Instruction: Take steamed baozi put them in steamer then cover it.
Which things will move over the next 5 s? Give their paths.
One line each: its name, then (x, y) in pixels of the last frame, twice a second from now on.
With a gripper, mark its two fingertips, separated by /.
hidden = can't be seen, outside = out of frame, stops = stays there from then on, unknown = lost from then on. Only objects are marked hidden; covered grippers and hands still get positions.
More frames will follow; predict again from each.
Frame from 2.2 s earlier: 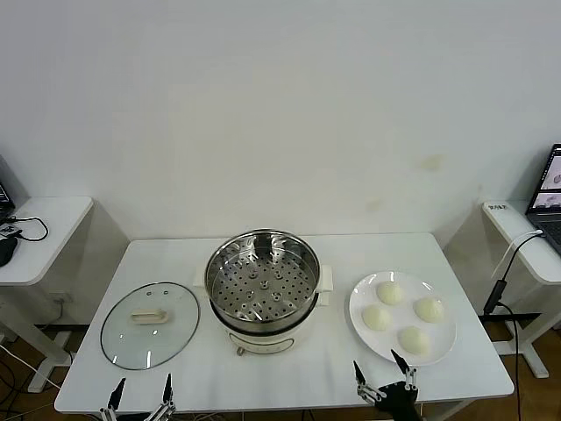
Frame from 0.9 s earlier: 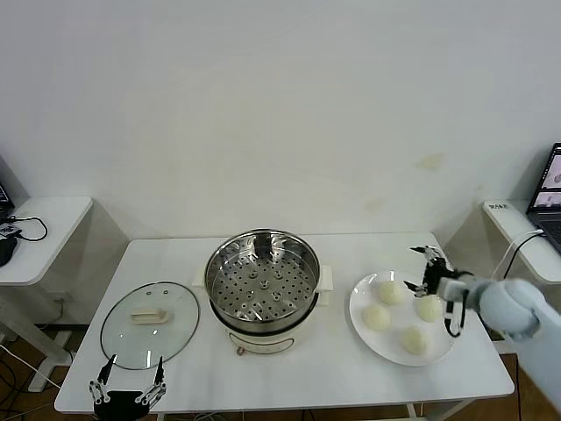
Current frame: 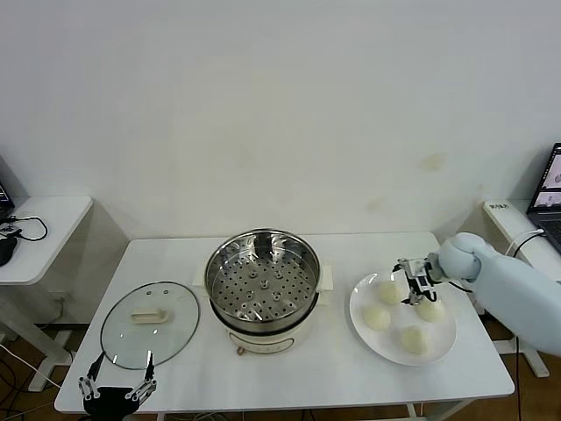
white baozi: (390, 292) (389, 292) (389, 288) (385, 270) (336, 235) (298, 221) (277, 240) (261, 255) stops
robot's left gripper: (107, 353)/(153, 355) (106, 353)/(153, 355) (107, 352)/(153, 354) (114, 349)/(159, 352) (111, 346)/(155, 349) (104, 343)/(149, 346) (100, 343)/(145, 345) (101, 341)/(147, 343) (102, 336)/(148, 339) (106, 329)/(151, 334) (110, 331)/(155, 336)
robot's right gripper: (392, 275)/(399, 303) (389, 279)/(395, 305) (392, 281)/(396, 300) (388, 248)/(392, 268) (331, 202)/(337, 223) (268, 224)/(281, 243) (257, 241)/(274, 255) (250, 244)/(275, 261) (266, 221)/(289, 245) (343, 233)/(358, 265) (383, 275)/(393, 308)

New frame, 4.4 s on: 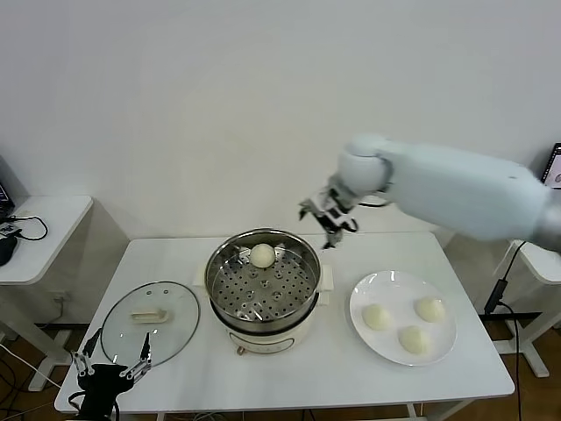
white baozi: (376, 317) (376, 317) (376, 317) (376, 317) (374, 316) (378, 310) (343, 276) (308, 241) (259, 257) (236, 274) (233, 277)
robot's left gripper: (104, 330)/(150, 334) (110, 331)/(155, 336) (106, 333)/(151, 338) (103, 334)/(149, 339) (103, 335)/(148, 339) (103, 334)/(149, 339) (107, 329)/(152, 334) (102, 326)/(147, 331) (95, 323)/(142, 327) stops
robot's right gripper: (326, 225)/(343, 256) (379, 268)/(391, 300) (387, 301)/(397, 333) (379, 302)/(388, 333) (372, 305)/(379, 329) (378, 296)/(384, 317) (367, 246)/(373, 269) (298, 224)/(303, 248) (247, 253)/(251, 276) (233, 266)/(236, 289) (237, 255)/(242, 285)

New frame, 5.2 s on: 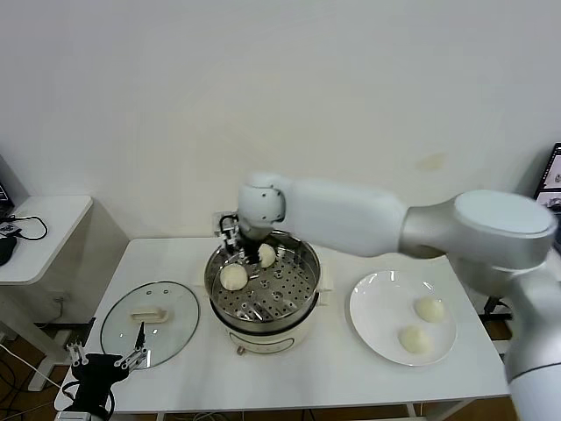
white baozi: (414, 339) (414, 339) (414, 339) (414, 339) (414, 339) (412, 338) (413, 329) (404, 289) (360, 244) (297, 244) (280, 269)
robot's left gripper: (97, 319)/(145, 323) (106, 319)/(153, 324) (109, 325)/(155, 330) (109, 332)/(155, 337) (109, 332)/(154, 337) (109, 331)/(155, 336) (109, 330)/(155, 335) (110, 326)/(156, 331) (108, 327)/(154, 332) (98, 329)/(145, 333) (92, 330)/(140, 333)
robot's right gripper: (253, 243)/(261, 273) (338, 240)/(351, 272) (395, 287)/(407, 320) (415, 318)/(427, 352) (416, 323)/(427, 356) (415, 326)/(423, 352) (415, 322)/(422, 344) (408, 272)/(413, 294) (357, 222)/(362, 245) (282, 239)/(293, 260) (257, 274)/(274, 291)

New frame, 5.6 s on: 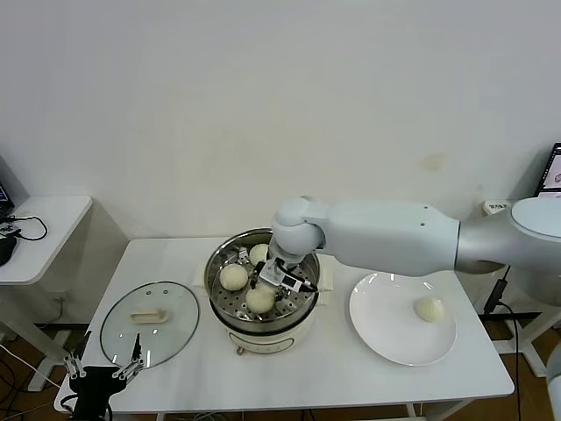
white baozi: (429, 309) (429, 309) (429, 309) (429, 309) (429, 309) (428, 308) (427, 307) (412, 295) (377, 265) (343, 234) (307, 251)
robot's left gripper: (93, 333)/(140, 335) (92, 331)/(139, 334) (97, 324)/(144, 328) (105, 321)/(151, 327) (100, 325)/(147, 330) (97, 327)/(143, 332) (95, 328)/(142, 333) (94, 327)/(141, 332) (100, 323)/(147, 328) (96, 320)/(143, 326) (91, 320)/(138, 325)
robot's right gripper: (255, 289)/(276, 302) (252, 271)/(282, 291) (306, 246)/(328, 276) (389, 265)/(402, 298) (428, 282)/(438, 314) (435, 291)/(443, 321) (427, 296)/(433, 322) (427, 295)/(432, 316) (406, 254)/(411, 276) (335, 223)/(340, 247) (291, 240)/(294, 263)

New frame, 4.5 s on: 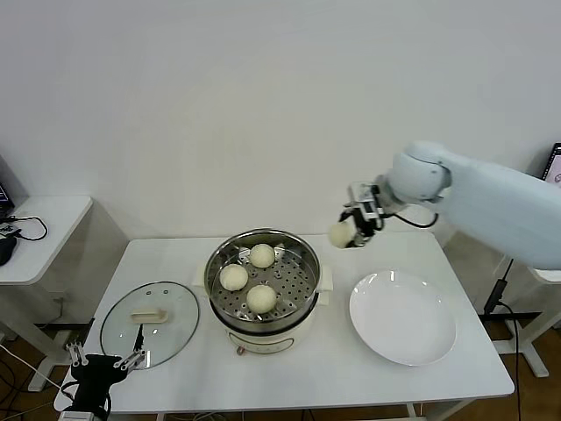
white baozi: (343, 234) (307, 251) (285, 265) (285, 271) stops
robot's left gripper: (96, 320)/(143, 326) (91, 320)/(138, 325) (90, 320)/(137, 324) (89, 320)/(137, 325) (89, 317)/(137, 322) (89, 314)/(136, 318) (80, 307)/(124, 317) (98, 314)/(121, 334) (123, 310)/(132, 332) (138, 294)/(144, 316) (140, 287)/(145, 309)
robot's right gripper: (335, 223)/(340, 247) (291, 240)/(294, 263) (287, 257)/(288, 280) (286, 250)/(288, 282) (294, 226)/(292, 260) (322, 206)/(303, 237) (388, 207)/(353, 226) (455, 261)/(414, 264) (482, 290)/(440, 287) (493, 305)/(450, 300) (492, 310)/(449, 304)

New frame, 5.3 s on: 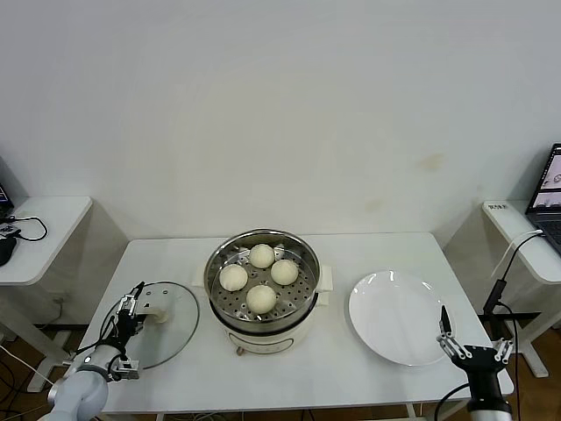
glass lid with cream handle: (150, 325) (147, 324) (134, 318) (110, 301) (139, 276) (201, 263) (228, 264) (247, 269) (262, 273) stops
robot's left gripper: (143, 285)/(148, 306) (144, 291)/(146, 302) (137, 290)/(137, 292) (100, 271)/(101, 273) (126, 243)/(128, 246) (194, 230)/(195, 232) (241, 230)/(241, 233) (262, 238)/(263, 241) (261, 241)/(262, 244) (263, 242)/(263, 244) (265, 239)/(265, 246)
robot's right gripper: (491, 311)/(448, 305) (489, 311)/(446, 305) (478, 308)/(435, 304) (469, 306)/(427, 305) (459, 306)/(417, 307) (442, 305)/(402, 308) (432, 308)/(393, 313) (427, 308)/(389, 314) (425, 310)/(386, 316) stops

